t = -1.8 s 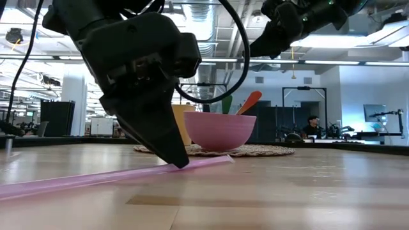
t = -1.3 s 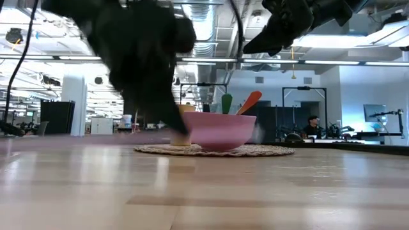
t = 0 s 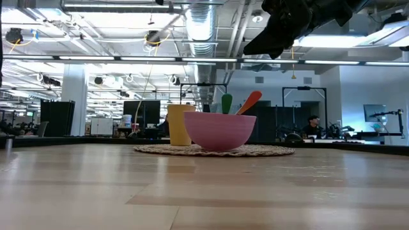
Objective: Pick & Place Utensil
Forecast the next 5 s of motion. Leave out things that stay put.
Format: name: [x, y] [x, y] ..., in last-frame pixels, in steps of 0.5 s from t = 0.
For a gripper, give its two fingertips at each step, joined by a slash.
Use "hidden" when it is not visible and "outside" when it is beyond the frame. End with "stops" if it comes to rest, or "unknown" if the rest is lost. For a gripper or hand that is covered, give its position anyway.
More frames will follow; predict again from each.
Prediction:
pink straw: [180, 15] [177, 44] [179, 64] [187, 70] [196, 75] [196, 79] [197, 82] [198, 86] [189, 101] [186, 104] [186, 104]
robot's left gripper: outside [185, 22]/[185, 22] [182, 46]/[182, 46] [189, 33]/[189, 33] [198, 67]/[198, 67] [199, 73]/[199, 73] [200, 74]/[203, 72] [185, 45]/[186, 42] [147, 33]/[147, 33] [109, 32]/[109, 32] [114, 47]/[114, 47]
robot's right gripper: [245, 50]/[244, 52] [244, 49]/[243, 51] [239, 40]/[239, 43] [239, 40]/[239, 42] [239, 40]/[239, 42] [240, 41]/[239, 43] [240, 41]/[239, 43] [240, 41]/[239, 43] [242, 39]/[241, 42] [278, 10]/[276, 14] [304, 21]/[302, 24]

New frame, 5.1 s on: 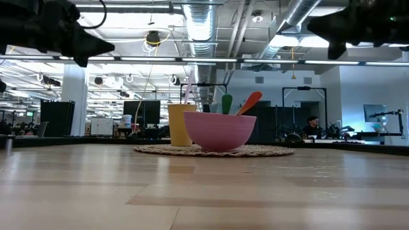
robot's left gripper: [114, 48]/[114, 48] [116, 66]/[116, 66] stops
robot's right gripper: [308, 23]/[306, 26] [320, 32]/[318, 35] [317, 49]/[315, 51] stops

